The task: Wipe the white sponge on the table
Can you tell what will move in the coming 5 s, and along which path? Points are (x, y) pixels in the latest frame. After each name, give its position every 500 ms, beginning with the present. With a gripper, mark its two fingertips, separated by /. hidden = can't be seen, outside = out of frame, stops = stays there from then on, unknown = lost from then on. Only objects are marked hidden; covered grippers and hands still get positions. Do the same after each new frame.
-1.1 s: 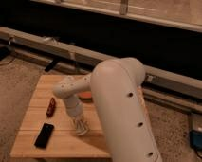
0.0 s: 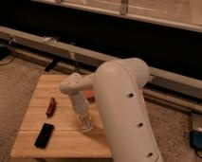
white sponge: (87, 130) (86, 125) (83, 121) (81, 120) (79, 119) (72, 118) (67, 121) (66, 123) (65, 126) (66, 127) (67, 128)
robot's right gripper: (85, 124)/(90, 121) (84, 119)/(89, 117) (81, 116)/(85, 113) (80, 115)/(84, 112) (76, 114)/(80, 111) (66, 112)/(71, 109) (62, 117)/(66, 114) (61, 118)/(66, 115) (61, 122)/(65, 119) (61, 122)/(66, 119) (62, 124)/(66, 120)

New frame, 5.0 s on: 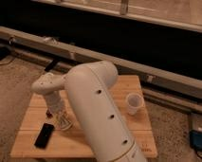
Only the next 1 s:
white sponge: (67, 128) (73, 131) (82, 133)
robot's right gripper: (62, 124)/(66, 120) (70, 127)/(75, 124) (79, 127)/(84, 124)

